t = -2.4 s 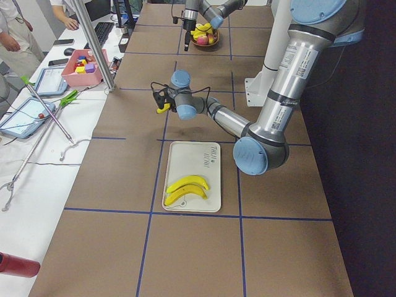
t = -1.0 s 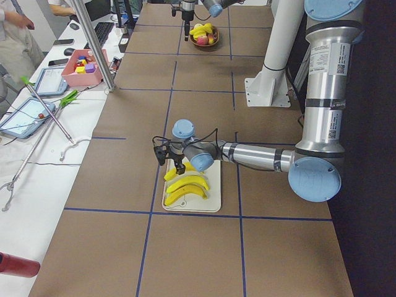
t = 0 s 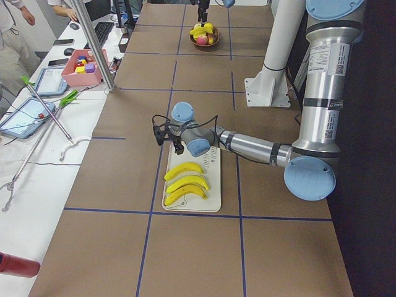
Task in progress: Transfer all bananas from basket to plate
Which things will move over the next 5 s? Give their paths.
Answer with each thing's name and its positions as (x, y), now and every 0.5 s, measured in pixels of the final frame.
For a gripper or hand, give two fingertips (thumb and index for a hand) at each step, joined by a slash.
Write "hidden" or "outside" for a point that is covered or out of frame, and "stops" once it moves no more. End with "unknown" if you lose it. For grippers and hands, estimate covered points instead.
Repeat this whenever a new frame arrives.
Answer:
yellow banana: (201, 29) (201, 29) (201, 29) (201, 29) (201, 29) (202, 29) (198, 27) (193, 24) (189, 35) (185, 47) (184, 55)
standing person's left hand: outside outside (17, 63)/(16, 68) (20, 58)/(18, 64) (22, 53)/(21, 59) (24, 48)/(23, 54) (24, 46)/(22, 52) (22, 46)/(21, 52) stops
standing person's right hand: (28, 20)/(32, 25) (27, 28)/(31, 33) (25, 34)/(29, 38) (22, 34)/(26, 38) (23, 31)/(27, 35) (24, 28)/(28, 32) stops
seated person's hand: (77, 16)/(77, 21) (76, 16)/(77, 21) (76, 15)/(77, 20) (76, 15)/(77, 20) (76, 13)/(78, 17) (76, 11)/(79, 14) stops
robot's left gripper: (176, 151)/(171, 136) (177, 152)/(172, 136) (177, 152)/(172, 136) (177, 151)/(172, 136) (177, 152)/(172, 136) (177, 152)/(172, 136) (178, 152)/(172, 136) (178, 149)/(173, 133) (178, 138)/(175, 121) (174, 116)/(173, 99) (177, 88)/(177, 72)
robot's right gripper: (202, 27)/(199, 22) (204, 29)/(201, 25) (204, 30)/(201, 26) (204, 31)/(201, 27) (204, 31)/(202, 29) (203, 31)/(202, 29) (202, 26)/(201, 25) (195, 24)/(194, 23) (186, 30)/(185, 29) (182, 44)/(181, 43) (184, 57)/(184, 57)

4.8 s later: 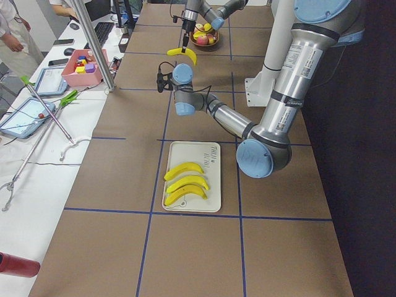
yellow banana: (183, 54) (184, 57) (185, 60) (185, 61) (185, 60) (186, 60) (185, 64) (181, 88) (177, 115) (181, 138) (185, 158)
standing person's left hand: (21, 45)/(20, 51) (18, 44)/(17, 50) (16, 42)/(14, 49) (15, 42)/(14, 48) (17, 43)/(15, 49) (18, 43)/(17, 49) (21, 42)/(19, 48) (18, 43)/(17, 48) (15, 44)/(14, 49) (14, 45)/(13, 51) (14, 48)/(12, 54)
seated person's hand: (75, 10)/(79, 12) (75, 10)/(79, 12) (75, 10)/(79, 12) (75, 10)/(79, 12) (75, 10)/(79, 12) (75, 10)/(79, 12) (75, 10)/(79, 12) (75, 10)/(79, 12) (75, 11)/(78, 13) (76, 18)/(76, 22) (76, 24)/(74, 29)
robot's left gripper: (176, 99)/(175, 83) (178, 77)/(177, 60) (180, 70)/(178, 54) (181, 68)/(179, 55) (181, 65)/(179, 58) (181, 64)/(179, 58) (179, 67)/(178, 61) (171, 89)/(169, 83) (169, 121)/(166, 116) (174, 151)/(170, 147) (177, 160)/(173, 154)
robot's right gripper: (183, 53)/(183, 52) (186, 62)/(186, 62) (187, 65)/(187, 64) (188, 64)/(188, 64) (188, 63)/(188, 63) (188, 62)/(188, 62) (188, 54)/(188, 55) (184, 48)/(186, 47) (182, 44)/(183, 40) (181, 39)/(182, 35) (181, 39)/(182, 34)

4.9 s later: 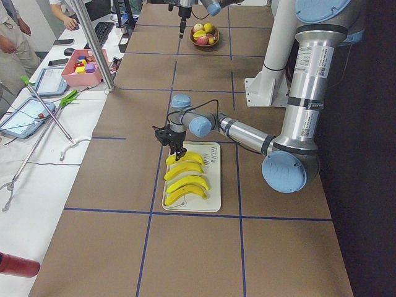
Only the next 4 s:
standing person's left hand: (14, 47)/(12, 53) (10, 54)/(8, 60) (6, 62)/(5, 68) (4, 66)/(2, 72) outside outside outside outside (21, 43)/(19, 49)
standing person's right hand: (25, 31)/(30, 35) (25, 33)/(29, 37) (25, 35)/(29, 40) (22, 36)/(26, 40) (16, 35)/(20, 39) (10, 33)/(13, 38) (14, 30)/(18, 35) (20, 27)/(23, 31) (23, 25)/(27, 29)
robot's left gripper: (177, 160)/(173, 155) (180, 161)/(174, 149) (175, 170)/(174, 155) (162, 188)/(168, 172) (162, 201)/(170, 181) (167, 209)/(173, 188) stops
robot's right gripper: (181, 39)/(182, 34) (180, 38)/(181, 34) (181, 32)/(180, 27) (183, 18)/(181, 12) (185, 6)/(183, 1) (187, 2)/outside stops

